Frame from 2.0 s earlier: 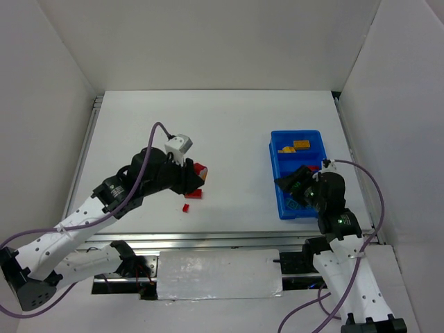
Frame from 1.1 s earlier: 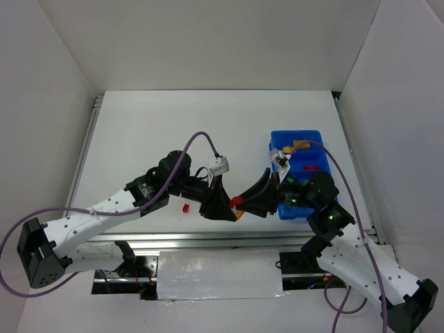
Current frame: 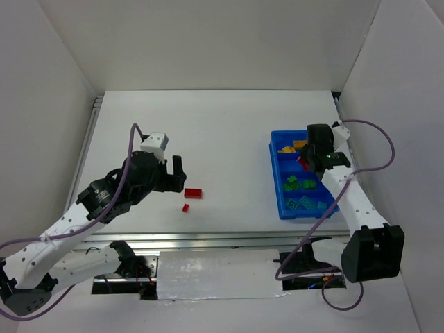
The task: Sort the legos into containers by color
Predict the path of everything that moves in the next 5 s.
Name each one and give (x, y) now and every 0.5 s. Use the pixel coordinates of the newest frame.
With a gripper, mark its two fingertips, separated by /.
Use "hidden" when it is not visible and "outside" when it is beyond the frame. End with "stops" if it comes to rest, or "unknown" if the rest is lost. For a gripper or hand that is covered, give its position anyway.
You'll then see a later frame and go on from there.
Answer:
rounded red lego with printed face: (304, 162) (308, 162) (307, 161) (305, 161) (300, 163) (294, 164) stops
robot's left gripper: (160, 171)/(186, 175) (153, 181)/(179, 186) (151, 184)/(177, 189) (152, 184)/(178, 189) (155, 185)/(180, 190) (151, 184)/(176, 188) (117, 184)/(144, 178) (124, 183)/(151, 179) stops
robot's right gripper: (306, 152)/(313, 158) (313, 153)/(319, 160) (311, 152)/(317, 158) (309, 151)/(315, 157) (304, 151)/(311, 158) (287, 135)/(305, 150) (205, 178)/(229, 177) (189, 189)/(213, 188) (184, 192)/(207, 190) (181, 193)/(204, 191) (176, 187)/(194, 184)

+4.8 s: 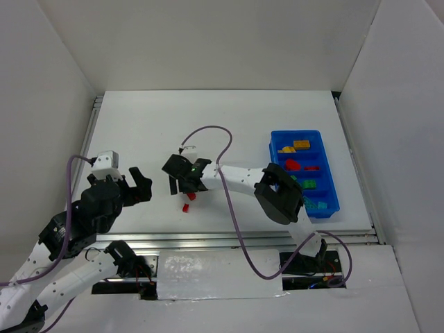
rectangular red lego brick: (189, 193) (189, 193) (231, 179) (305, 152) (303, 158) (304, 165) (304, 166) (304, 166) (304, 166) (304, 166) hidden
robot's left gripper: (124, 183)/(151, 179) (126, 182)/(152, 179) (126, 182)/(153, 179) (129, 182)/(156, 179) (130, 182)/(157, 180) (129, 182)/(156, 179) (101, 190)/(126, 179) (97, 192)/(121, 180) (100, 191)/(124, 179) (101, 189)/(125, 178) (103, 189)/(128, 178)
robot's right gripper: (178, 189)/(199, 187) (184, 192)/(193, 190) (241, 151)/(247, 152) (311, 148)/(314, 154) (306, 151)/(311, 160) (291, 141)/(305, 156) (199, 174)/(223, 174) (175, 204)/(196, 200) (180, 208)/(194, 205) (190, 205)/(193, 205) (276, 147)/(279, 149)

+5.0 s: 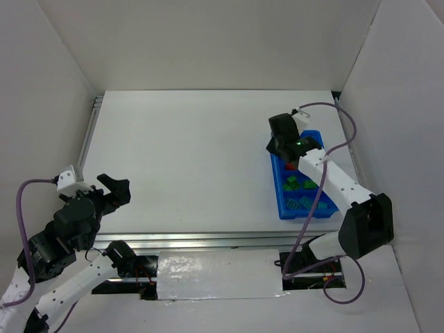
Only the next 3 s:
robot's left gripper: (103, 189)/(128, 178) (105, 188)/(130, 179) (110, 186)/(136, 177) (110, 184)/(137, 176) (111, 184)/(137, 176) (116, 175)/(143, 166) (87, 168)/(116, 156)
robot's right gripper: (273, 146)/(276, 148) (291, 158)/(294, 160) (286, 152)/(302, 162) (282, 156)/(298, 165) (279, 157)/(297, 167) (288, 140)/(311, 151) (346, 177)/(372, 182)

